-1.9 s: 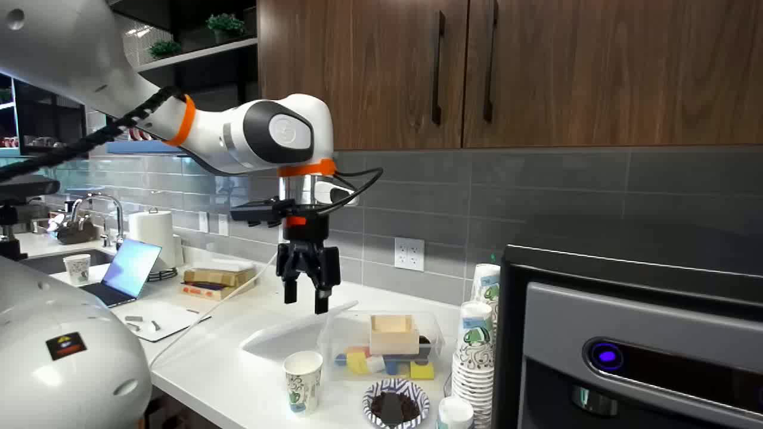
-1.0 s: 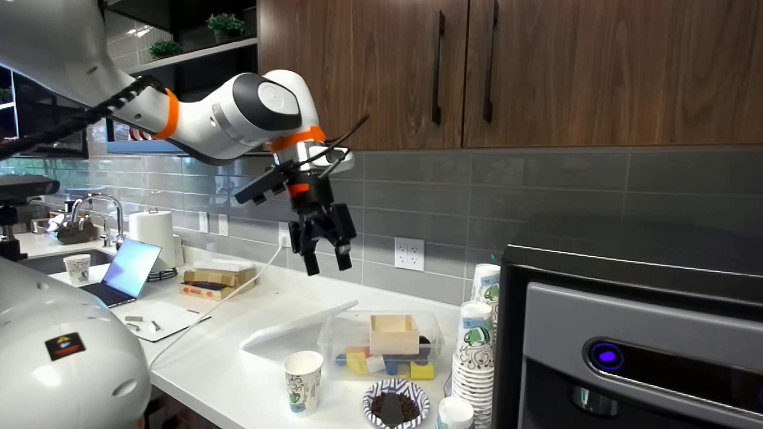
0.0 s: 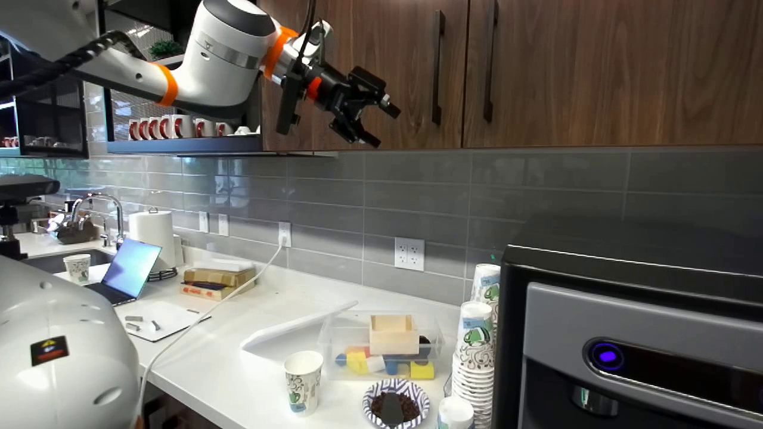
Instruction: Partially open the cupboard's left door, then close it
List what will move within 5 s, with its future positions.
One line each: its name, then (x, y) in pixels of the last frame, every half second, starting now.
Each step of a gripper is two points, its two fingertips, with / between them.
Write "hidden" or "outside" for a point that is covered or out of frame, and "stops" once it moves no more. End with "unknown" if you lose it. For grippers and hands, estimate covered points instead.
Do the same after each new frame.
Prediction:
brown wooden cupboard door: (362, 74) (362, 74) (362, 74) (362, 74) (362, 74) (362, 74) (362, 74) (361, 74) (353, 73) (335, 72) (314, 70)
gripper: (399, 114)/(381, 143) (407, 66)/(393, 99) (430, 46)/(415, 80) (445, 51)/(427, 81) (457, 60)/(438, 87) (462, 58)/(442, 85) (468, 54)/(449, 79) (455, 47)/(443, 74) (428, 32)/(425, 64) (377, 13)/(389, 52) (316, 5)/(345, 51)

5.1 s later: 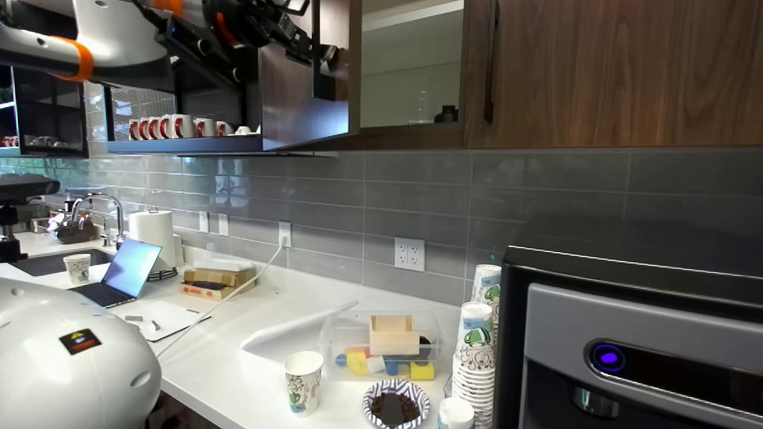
brown wooden cupboard door: (311, 70) (297, 69) (288, 69) (281, 69) (282, 69) (290, 69) (314, 71) (335, 72) (351, 72) (360, 74) (361, 74)
gripper: (309, 5)/(340, 52) (273, 10)/(313, 60) (252, 8)/(296, 59) (237, 5)/(284, 57) (238, 4)/(285, 57) (259, 4)/(302, 56) outside/(352, 45) (402, 7)/(400, 52) (445, 28)/(431, 66) (465, 44)/(446, 77) (469, 49)/(448, 80)

